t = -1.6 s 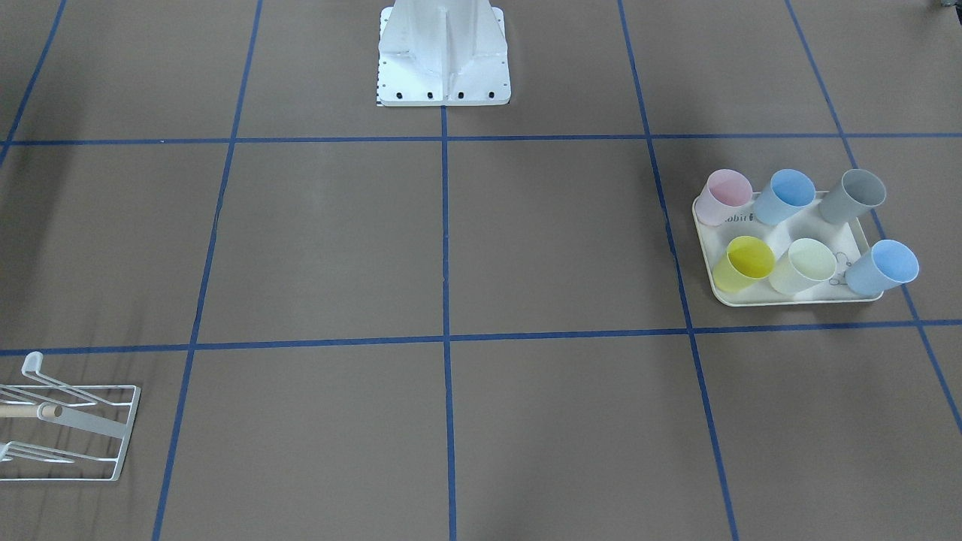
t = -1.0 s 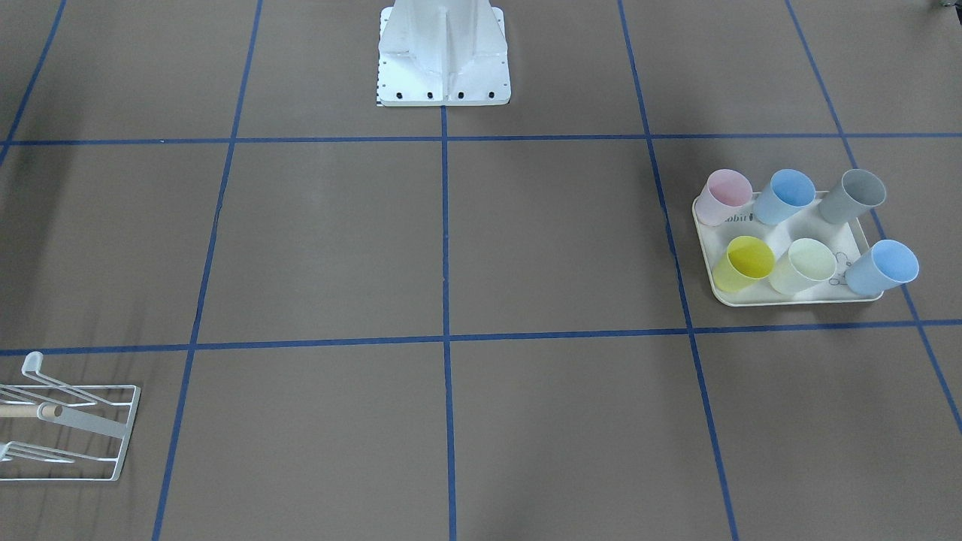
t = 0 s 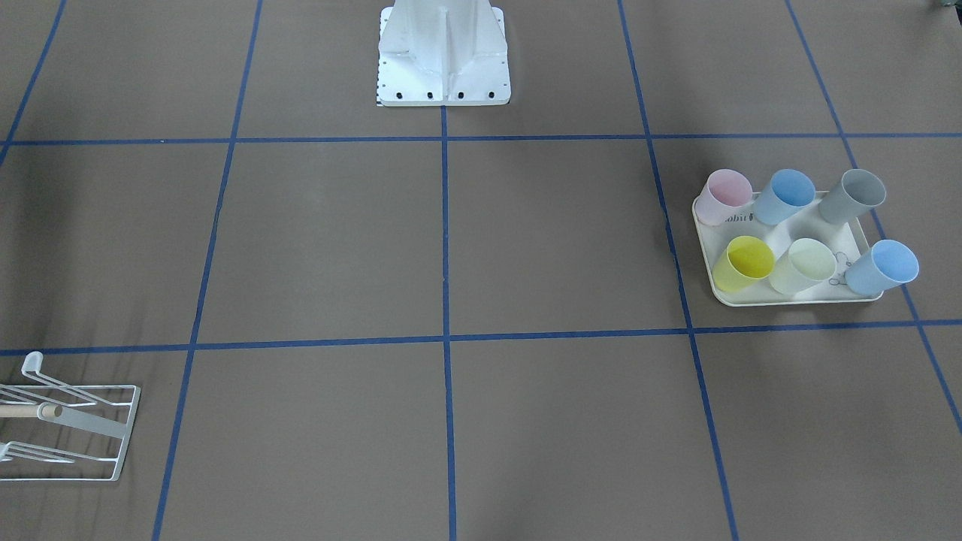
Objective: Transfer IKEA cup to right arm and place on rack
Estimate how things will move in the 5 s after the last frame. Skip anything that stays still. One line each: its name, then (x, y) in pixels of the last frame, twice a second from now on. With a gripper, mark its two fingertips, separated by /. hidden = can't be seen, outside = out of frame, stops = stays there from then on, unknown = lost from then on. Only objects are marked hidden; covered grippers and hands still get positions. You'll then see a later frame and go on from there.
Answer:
robot's left gripper: outside outside/(934, 250) (944, 267)/(892, 250) (938, 272)/(894, 257) (926, 272)/(896, 262) (914, 274)/(889, 265) (901, 270)/(900, 270) outside outside outside outside

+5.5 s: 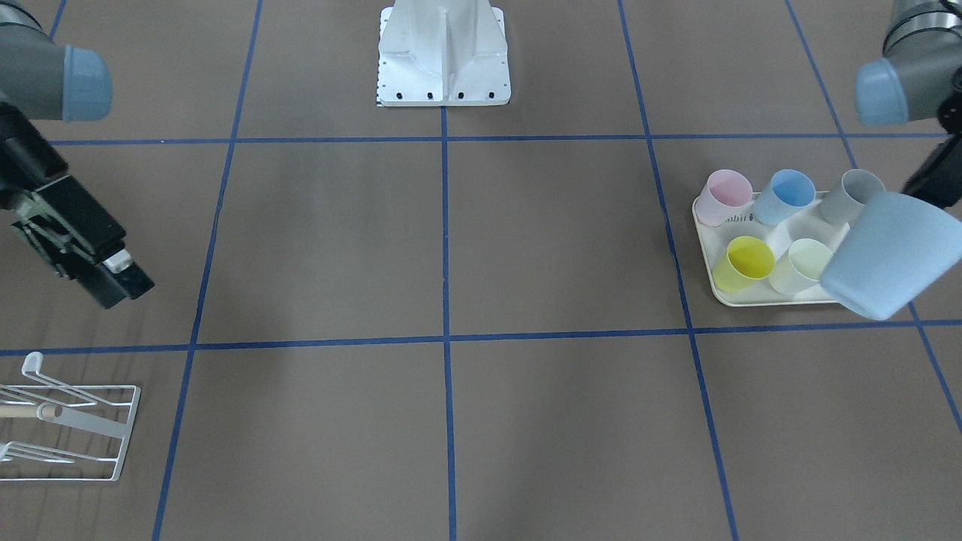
light blue cup: (893, 255) (750, 236) (607, 217) (542, 206) (507, 197) (472, 188) (451, 181) (440, 175) (428, 168) (421, 166) (405, 174)
robot's left gripper: (881, 246)/(882, 246) (696, 215)/(697, 215) (571, 196)/(572, 195) (513, 198)/(514, 198) (475, 184)/(476, 184) (458, 173)/(459, 173) (445, 165)/(445, 164) (427, 155)/(428, 155) (423, 152)/(424, 152) (420, 150)/(421, 149) (416, 134)/(442, 128)
robot's right gripper: (150, 291)/(122, 301) (265, 244)/(253, 266) (358, 182)/(348, 222) (408, 149)/(397, 196) (420, 152)/(407, 197) (423, 153)/(409, 198) (424, 156)/(411, 200) (429, 157)/(415, 201) (430, 158)/(416, 201) (432, 174)/(423, 203) (423, 182)/(414, 211)

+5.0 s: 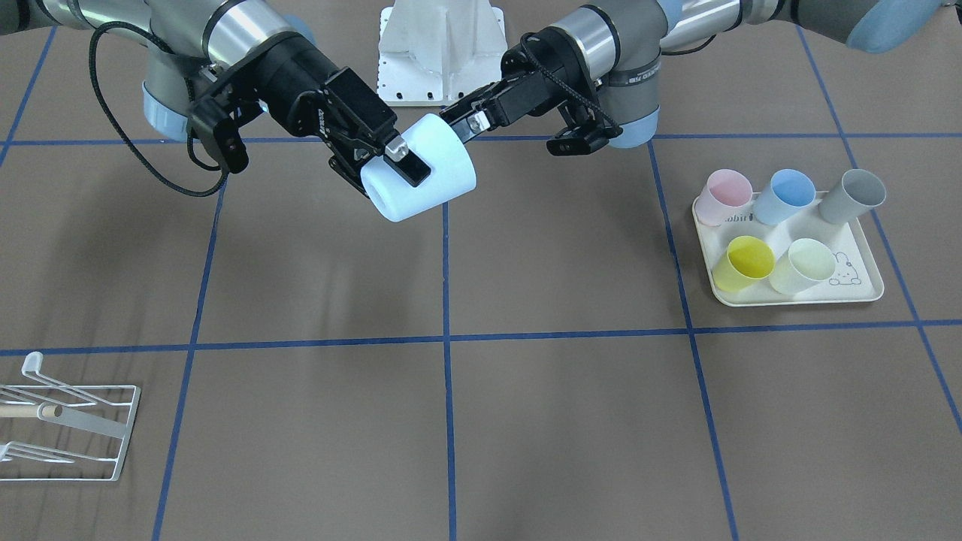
light blue cup: (419, 168) (247, 236) (77, 304) hidden hidden hidden hidden hidden hidden hidden hidden
robot's left gripper: (416, 136)/(440, 130) (420, 125)/(450, 115) (426, 132)/(445, 103) (436, 149)/(435, 100) (449, 174)/(421, 121) (454, 180)/(422, 130) (459, 184)/(429, 137) (459, 185)/(429, 138) (459, 187)/(429, 142) stops
robot's right gripper: (425, 181)/(416, 210) (336, 222)/(337, 251) (77, 320)/(78, 342) outside outside outside outside outside outside outside outside

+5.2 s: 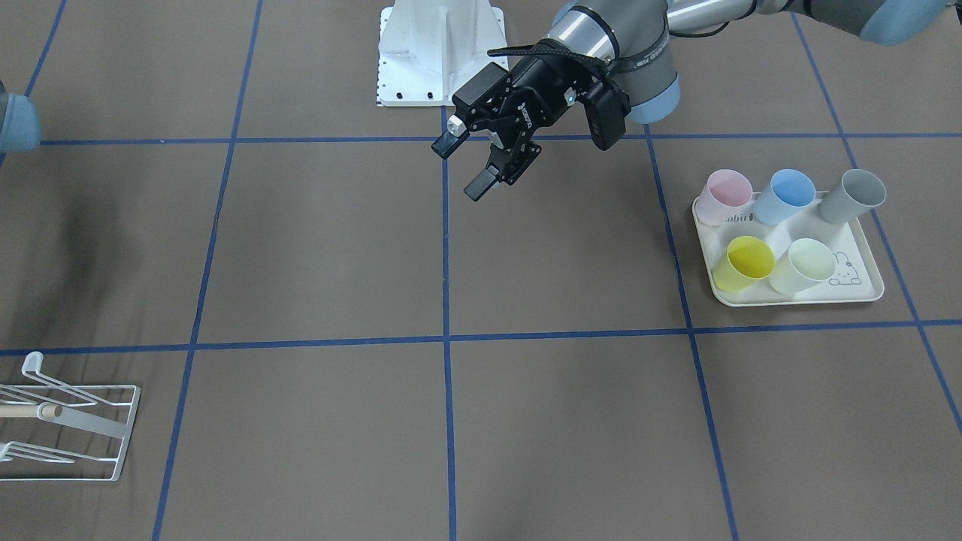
robot's left gripper: (464, 190)/(435, 147) (465, 190)/(436, 147) (462, 188)/(433, 146) (461, 187)/(431, 145) (460, 186)/(431, 144) (478, 165)/(451, 119) (535, 134)/(498, 85) (622, 155)/(571, 116) (739, 198)/(674, 174) (816, 231)/(752, 208) (870, 267)/(809, 243)
robot's right gripper: outside outside outside outside outside outside outside (57, 247)/(13, 267) (145, 218)/(115, 246) (234, 246)/(200, 271) (302, 261)/(264, 284)

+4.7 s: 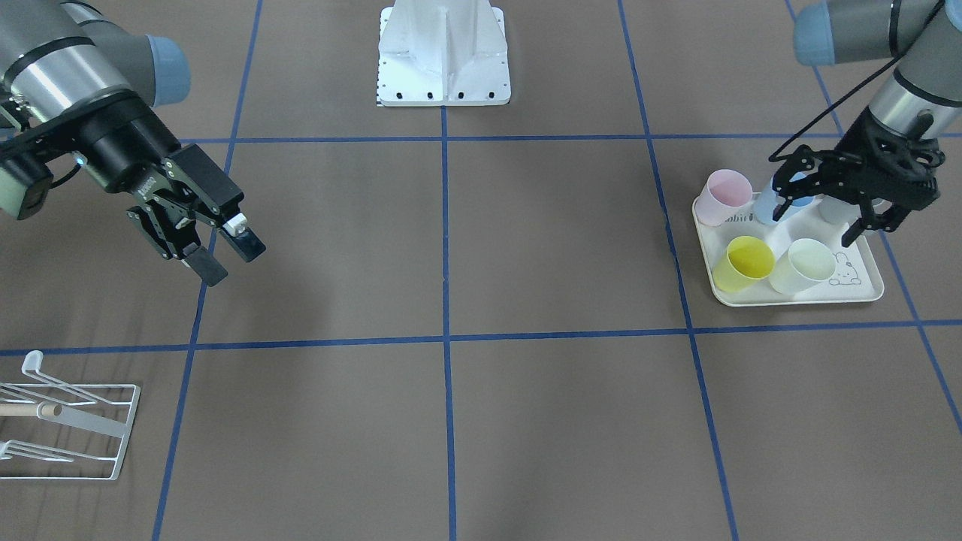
cream white cup: (803, 266) (803, 266) (803, 266) (803, 266) (803, 266) (803, 266) (812, 266) (822, 265) (830, 266) (805, 289) (781, 312)
robot's left gripper: (842, 244)/(778, 219) (880, 276)/(820, 251) (888, 286)/(830, 263) (887, 288)/(830, 265) (882, 287)/(826, 264) (853, 280)/(802, 256) (842, 279)/(802, 259) (814, 269)/(813, 269) (860, 270)/(859, 270) (923, 304)/(921, 304) (888, 340)/(886, 340)
robot's right gripper: (260, 256)/(224, 280) (320, 259)/(281, 281) (334, 254)/(294, 278) (332, 256)/(292, 279) (329, 257)/(289, 280) (326, 258)/(286, 281) (321, 256)/(283, 279) (318, 253)/(279, 277) (316, 250)/(278, 274) (316, 246)/(278, 271) (319, 241)/(282, 266)

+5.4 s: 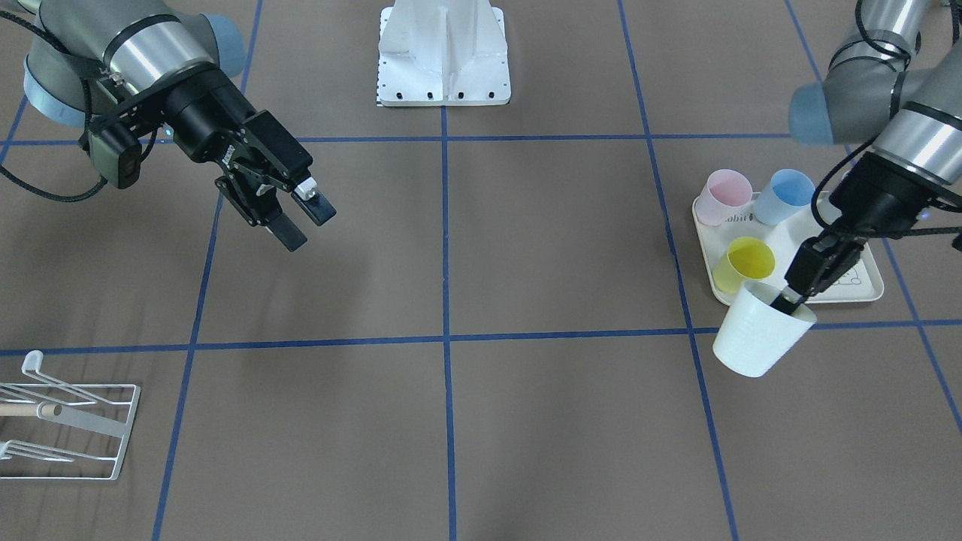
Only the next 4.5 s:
cream white cup: (762, 329) (702, 285) (642, 241) (584, 201) (548, 183) (513, 167) (479, 150) (467, 143) (468, 147) (472, 156)
robot's left gripper: (778, 318)/(777, 318) (656, 265)/(656, 264) (603, 218)/(604, 218) (570, 191)/(571, 190) (528, 169)/(529, 169) (489, 152)/(490, 152) (468, 138)/(469, 138) (454, 134)/(455, 134) (448, 133)/(464, 129) (450, 125)/(480, 111)
robot's right gripper: (329, 222)/(301, 247) (388, 180)/(362, 211) (449, 143)/(422, 182) (473, 131)/(447, 172) (475, 134)/(448, 174) (475, 137)/(448, 177) (474, 139)/(448, 178) (475, 141)/(450, 178) (471, 159)/(453, 184) (460, 174)/(442, 198)

